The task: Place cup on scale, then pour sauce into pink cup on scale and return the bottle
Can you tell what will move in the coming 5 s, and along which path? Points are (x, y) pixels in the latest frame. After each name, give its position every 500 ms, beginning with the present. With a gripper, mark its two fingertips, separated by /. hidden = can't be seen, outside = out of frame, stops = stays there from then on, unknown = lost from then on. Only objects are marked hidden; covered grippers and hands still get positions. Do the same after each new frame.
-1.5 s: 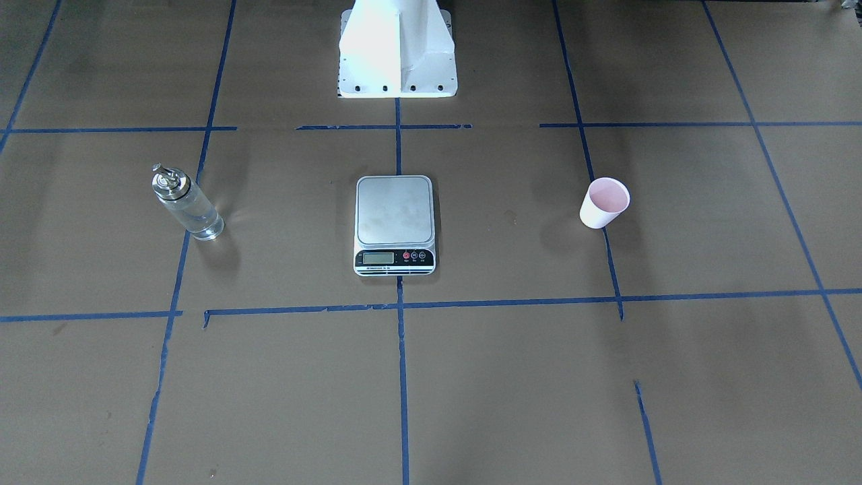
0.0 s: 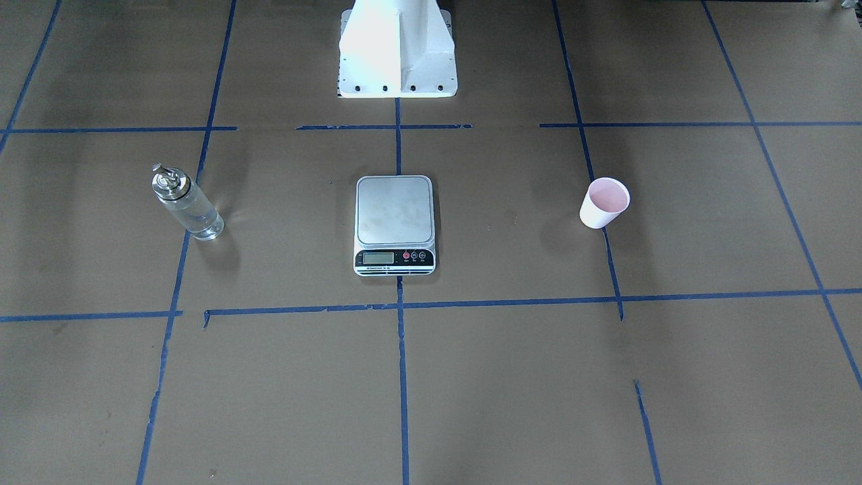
pink cup: (605, 202) (605, 202) (605, 202) (605, 202) (605, 202) (605, 202) (605, 202) (603, 203) (597, 205) (521, 213) (444, 222)
robot's left gripper: outside outside outside/(820, 201) (742, 228)/(696, 214) (687, 231)/(658, 227) (673, 223)/(647, 221) (643, 213)/(619, 210) (636, 210)/(613, 207) (621, 209)/(619, 209) (569, 233)/(568, 232) (469, 233)/(468, 233)

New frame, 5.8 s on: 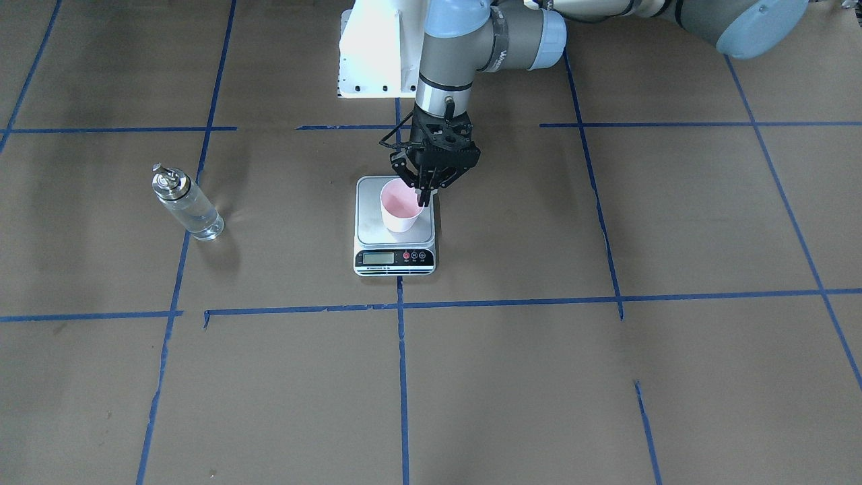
robot's left gripper: (422, 207)/(421, 207) (429, 201)/(405, 200) (482, 203)/(430, 194) (645, 251)/(585, 234) outside/(854, 248) outside outside outside stops
robot's right gripper: outside outside outside (25, 201)/outside (118, 153)/(61, 164) (183, 119)/(128, 129) (215, 119)/(161, 127) (217, 161)/(168, 170) (218, 182)/(169, 189) (220, 195)/(171, 201) (221, 201)/(171, 206)

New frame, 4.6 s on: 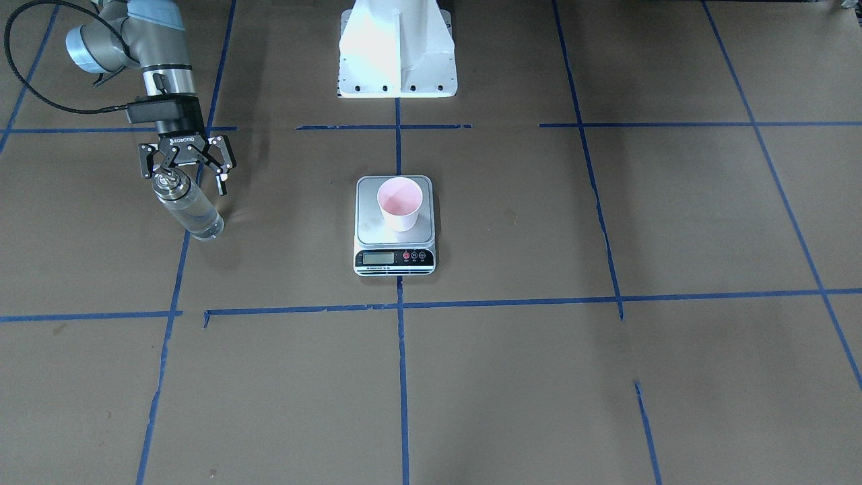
clear bottle with metal spout: (189, 203) (189, 203) (189, 203) (188, 203) (187, 203) (186, 203) (186, 202) (187, 200) (200, 193) (218, 196) (239, 204)
robot's right gripper: (221, 196)/(172, 202) (220, 201)/(171, 206) (219, 204)/(169, 209) (215, 207)/(164, 212) (213, 208)/(162, 212) (210, 211)/(163, 214) (203, 214)/(166, 217) (211, 207)/(171, 211) (226, 200)/(185, 205) (224, 210)/(181, 214) (260, 219)/(219, 220)

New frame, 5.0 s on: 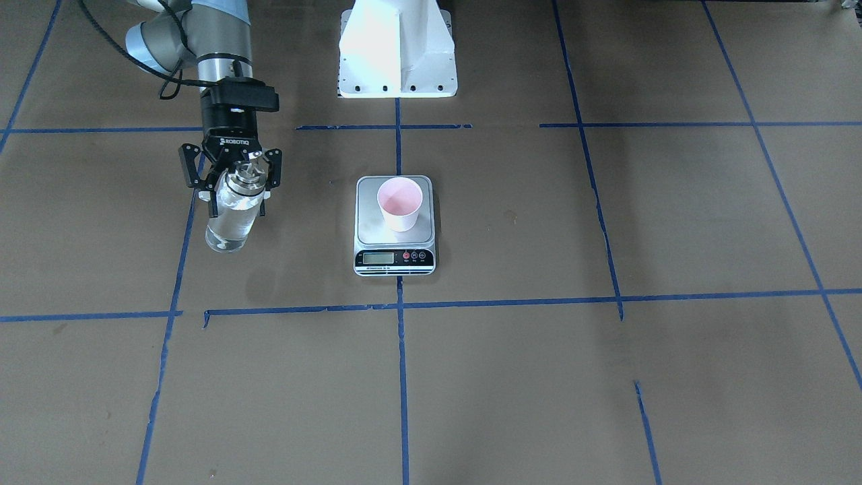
clear bottle with metal spout: (237, 203) (278, 220) (292, 219) (300, 217) stops
robot's right gripper: (258, 219)/(217, 220) (296, 235)/(262, 231) (305, 237)/(278, 229) (312, 229)/(295, 219) (309, 232)/(298, 218) (305, 230)/(300, 214) stops

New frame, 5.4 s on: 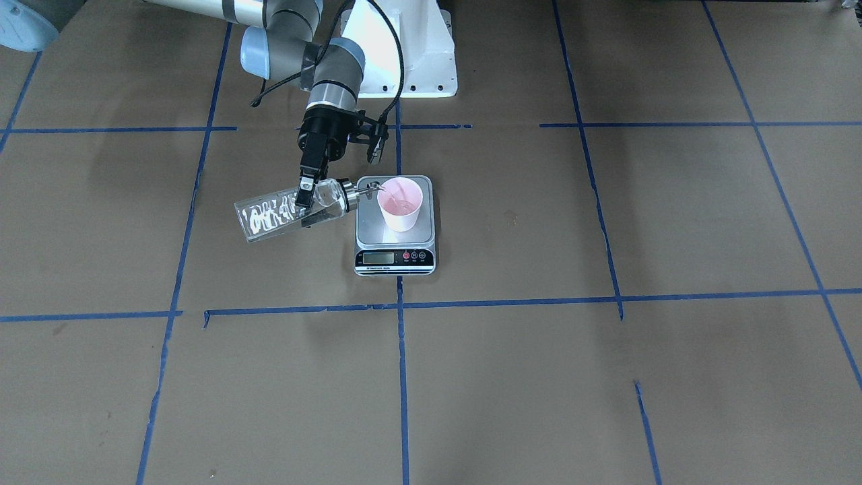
clear bottle with metal spout: (298, 210) (307, 202) (317, 194) (327, 186) (309, 186) (274, 190) (228, 197) (186, 204) stops
robot's right gripper: (302, 227)/(300, 209) (308, 223)/(295, 207) (333, 218)/(304, 210) (347, 199)/(310, 198) (334, 193)/(294, 196) (287, 205)/(246, 208) (235, 213)/(196, 213) (205, 217)/(166, 215) stops

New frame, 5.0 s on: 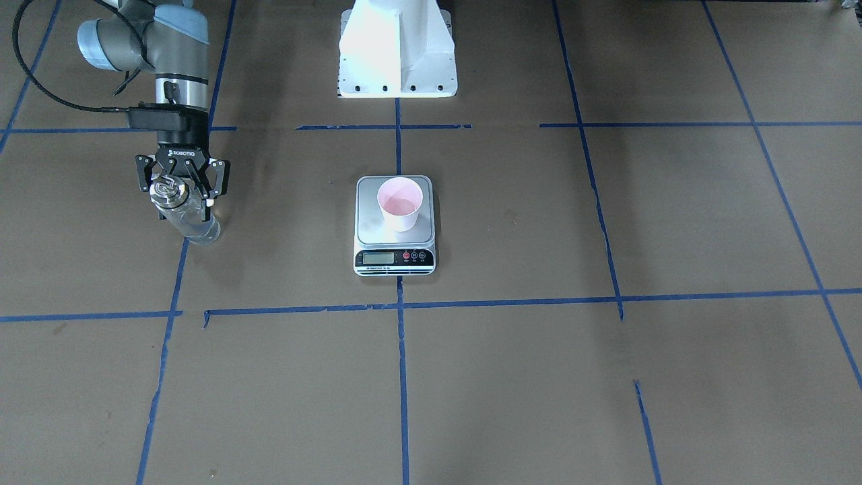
robot's right gripper: (203, 222)/(166, 220) (202, 223)/(165, 221) (202, 222)/(165, 220) (203, 222)/(164, 220) (208, 219)/(158, 216) (210, 218)/(157, 215) (213, 215)/(161, 212) (216, 206)/(165, 204) (231, 186)/(180, 187) (214, 167)/(163, 170) (152, 192)/(95, 198)

